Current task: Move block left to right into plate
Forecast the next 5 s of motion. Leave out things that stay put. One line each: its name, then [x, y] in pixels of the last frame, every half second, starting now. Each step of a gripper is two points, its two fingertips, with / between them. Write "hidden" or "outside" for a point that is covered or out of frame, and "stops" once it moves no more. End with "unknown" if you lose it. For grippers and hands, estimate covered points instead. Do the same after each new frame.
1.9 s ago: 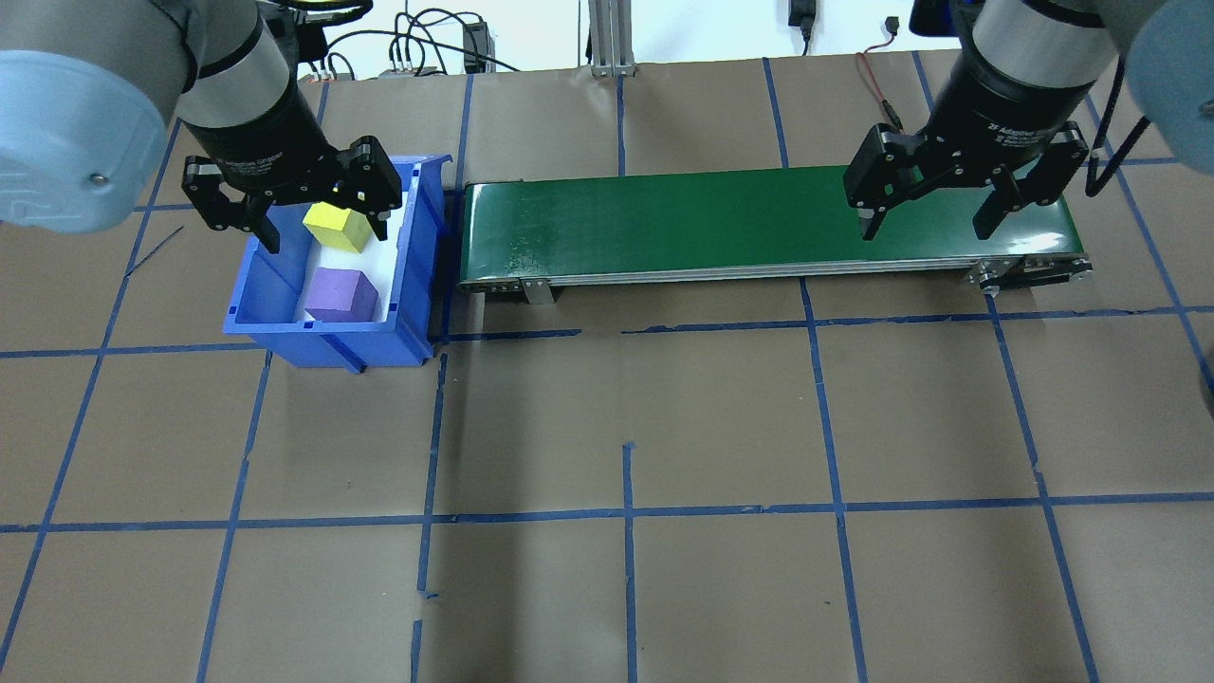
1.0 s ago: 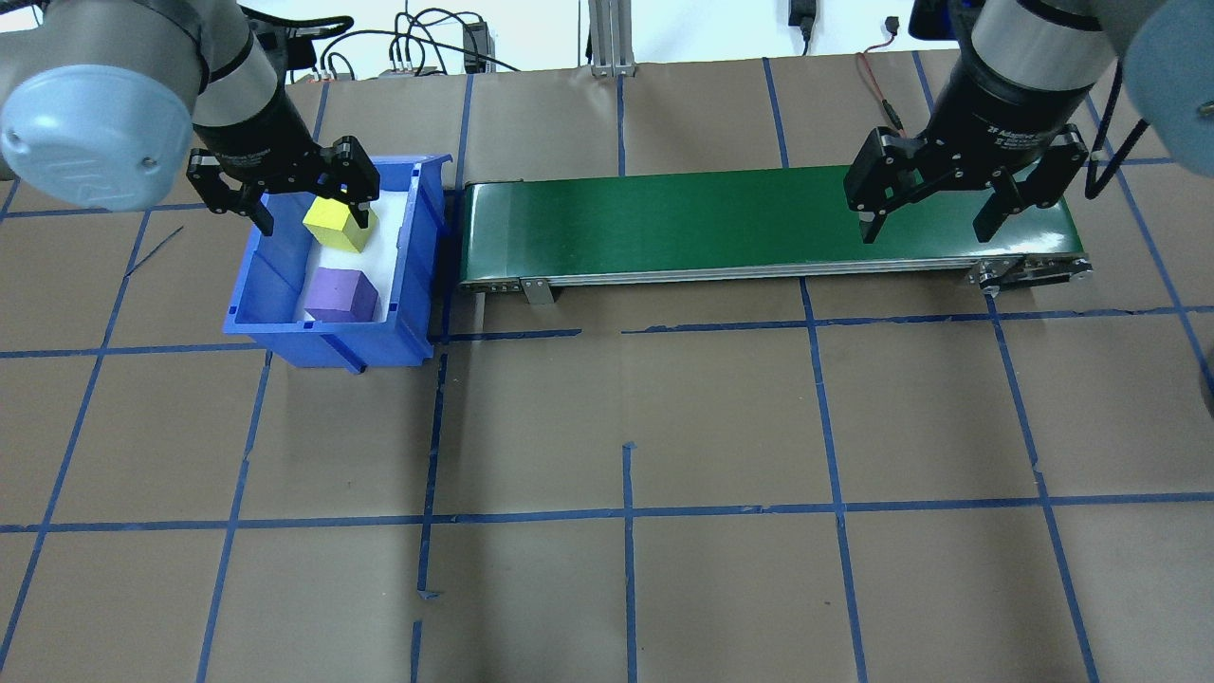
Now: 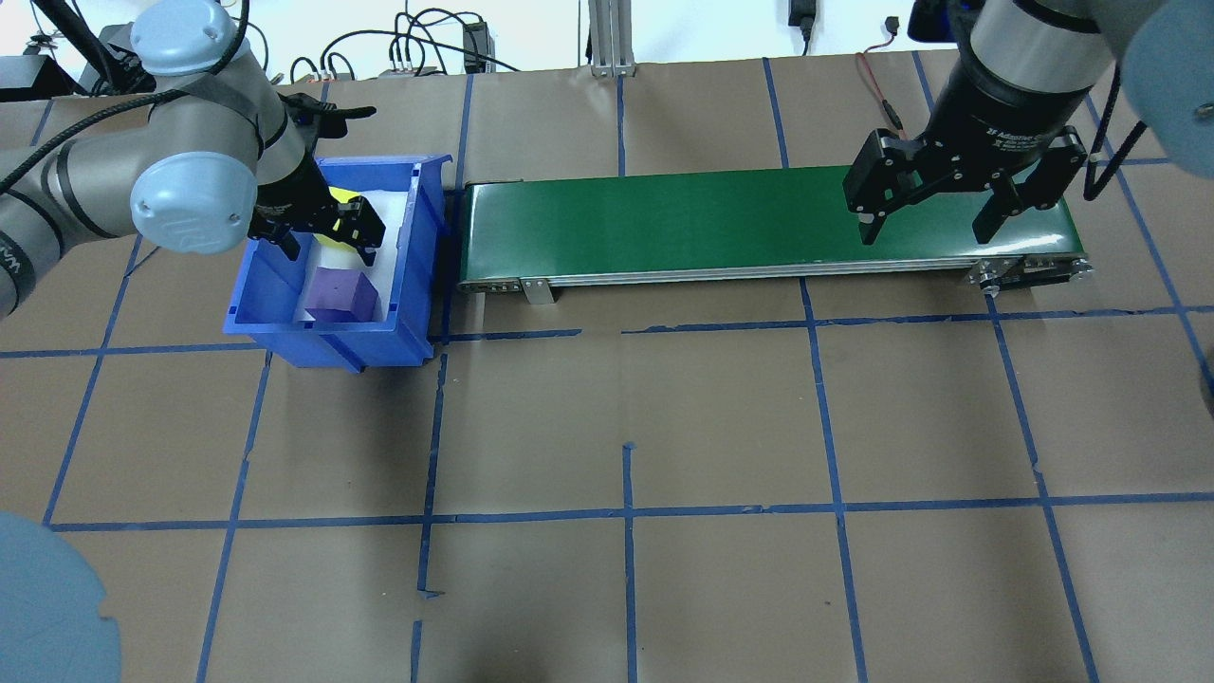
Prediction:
purple block: [341, 298] [341, 298] [341, 298] [341, 298] [341, 296] [344, 255] [373, 177] [475, 202] [537, 212] [561, 209] [588, 207]
robot's left gripper: [298, 254]/[368, 259] [302, 264]/[370, 272] [306, 275]/[373, 283] [299, 281]/[366, 288] [331, 297]/[357, 299] [322, 243]/[347, 245] [366, 169]/[397, 168] [489, 204]/[530, 199] [491, 204]/[560, 195] [464, 160]/[536, 152] [314, 133]/[388, 132]

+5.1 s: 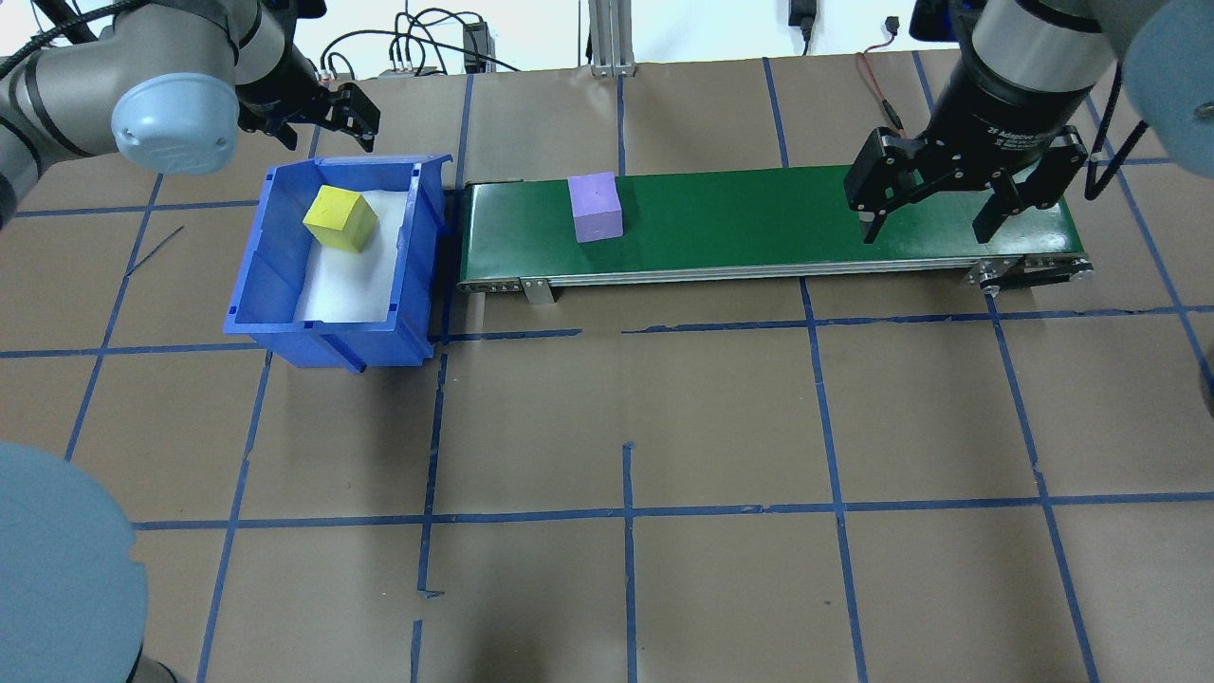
purple block: [596, 207] [620, 206] [645, 204] [672, 202] [699, 201] [726, 200] [751, 199] [777, 199] [803, 197] [830, 195] [856, 195]
yellow block: [340, 220] [340, 220] [340, 220] [338, 221] [334, 222] [335, 190] [398, 153] [475, 170] [521, 205] [551, 209] [575, 207]
robot's left gripper: [297, 141]/[369, 143] [306, 165]/[369, 178] [311, 172]/[368, 192] [313, 179]/[368, 201] [333, 209]/[353, 216] [313, 183]/[335, 191] [390, 127]/[417, 129] [475, 165]/[511, 163] [488, 193]/[554, 188] [464, 169]/[535, 160] [338, 160]/[422, 144]
robot's right gripper: [868, 234]/[974, 234] [873, 221]/[975, 219] [911, 197]/[1003, 185] [969, 201]/[1048, 175] [1051, 195]/[1112, 156] [1087, 196]/[1126, 148] [1084, 194]/[1109, 139] [1059, 187]/[1064, 122] [1034, 194]/[1024, 128] [1018, 200]/[1006, 133] [1009, 206]/[996, 140]

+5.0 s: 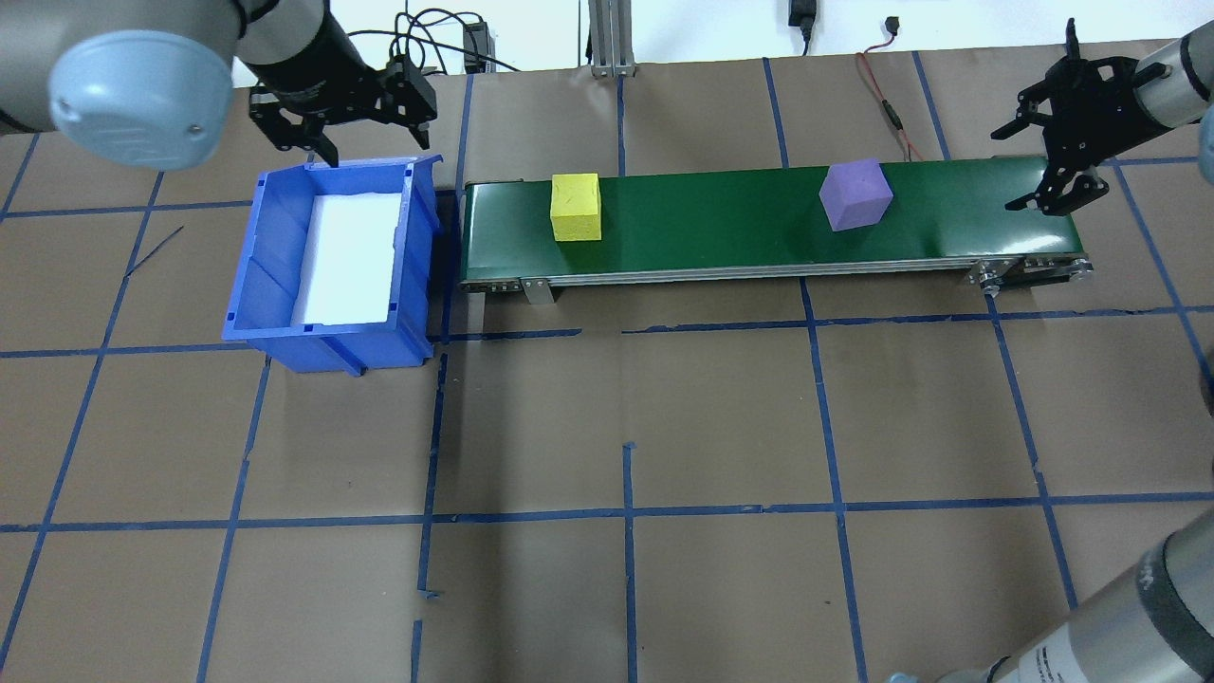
purple block: [856, 195] [880, 193] [906, 192] [933, 191] [958, 190] [981, 188] [1038, 191] hidden hidden hidden hidden
yellow block: [575, 207] [600, 206] [625, 205] [650, 203] [674, 203] [700, 201] [726, 200] [750, 198] [774, 197] [799, 197] [825, 195]
robot's left gripper: [338, 160]/[422, 144] [266, 217]/[364, 199] [265, 253]/[364, 234] [249, 260]/[349, 241] [246, 262]/[346, 243] [251, 257]/[352, 238] [256, 254]/[356, 236] [253, 252]/[353, 234] [253, 251]/[353, 233] stops
robot's right gripper: [1009, 206]/[996, 140] [1000, 202]/[986, 135] [982, 206]/[966, 141] [976, 213]/[961, 149] [961, 207]/[953, 174] [973, 186]/[972, 181] [1010, 185]/[1008, 179] outside outside outside outside

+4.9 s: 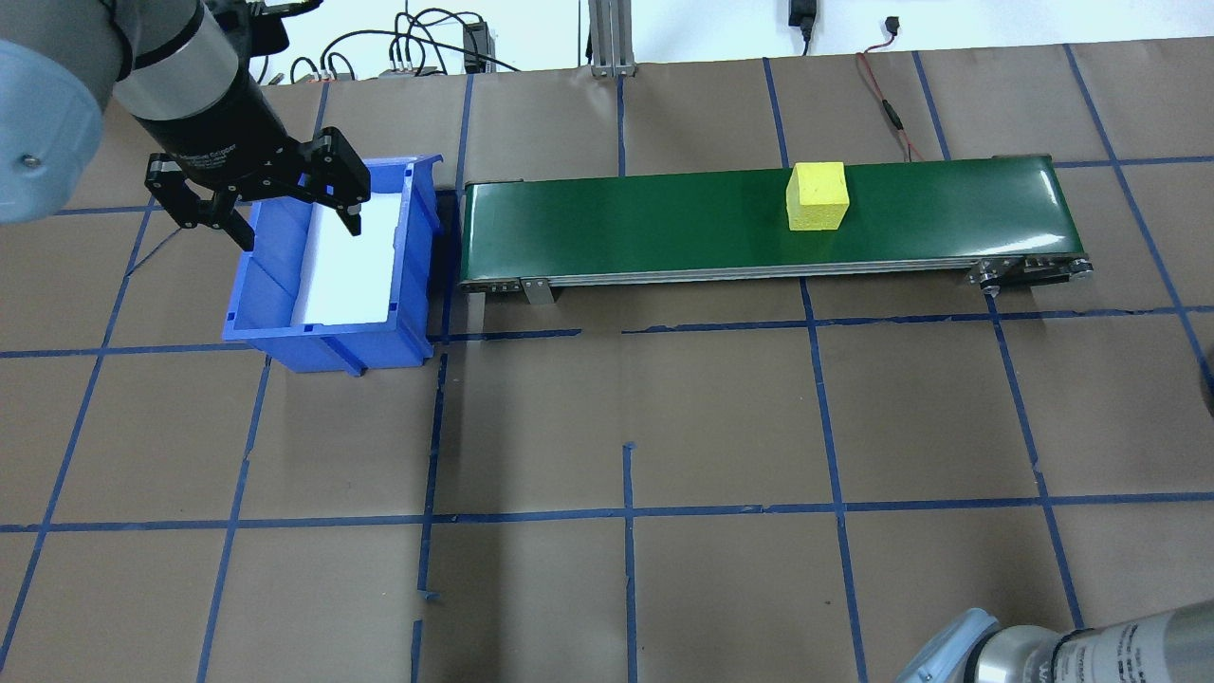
yellow block: [818, 195] [843, 194] [868, 193] [894, 192] [921, 190] [947, 190] [990, 196] [1057, 204] [1163, 278] hidden hidden
robot's right gripper: outside [1157, 243]/[1174, 172] [1067, 221]/[1064, 149] [999, 212]/[988, 144] [969, 217]/[958, 150] [961, 221]/[949, 163] [962, 204]/[961, 198] [999, 194]/[997, 188] [1181, 271]/[1181, 264] outside outside

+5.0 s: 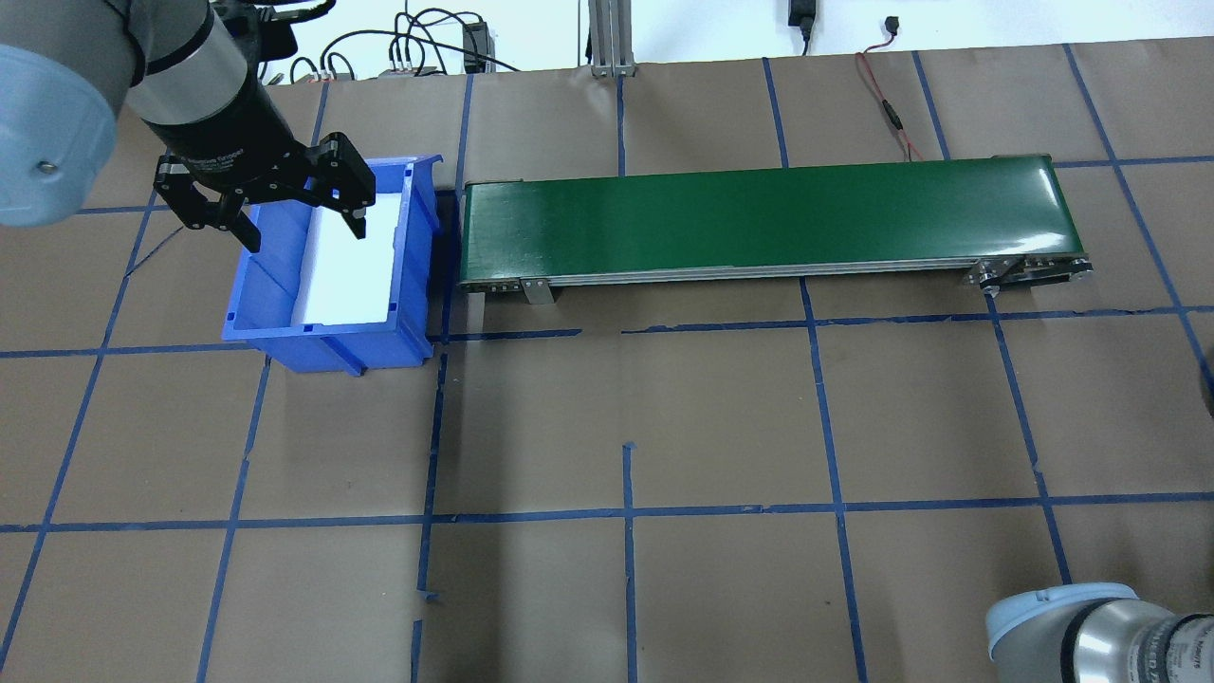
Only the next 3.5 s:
robot's right gripper: outside outside outside outside outside [1164, 275]/outside [962, 193]/[1050, 154] [838, 181]/[944, 159]

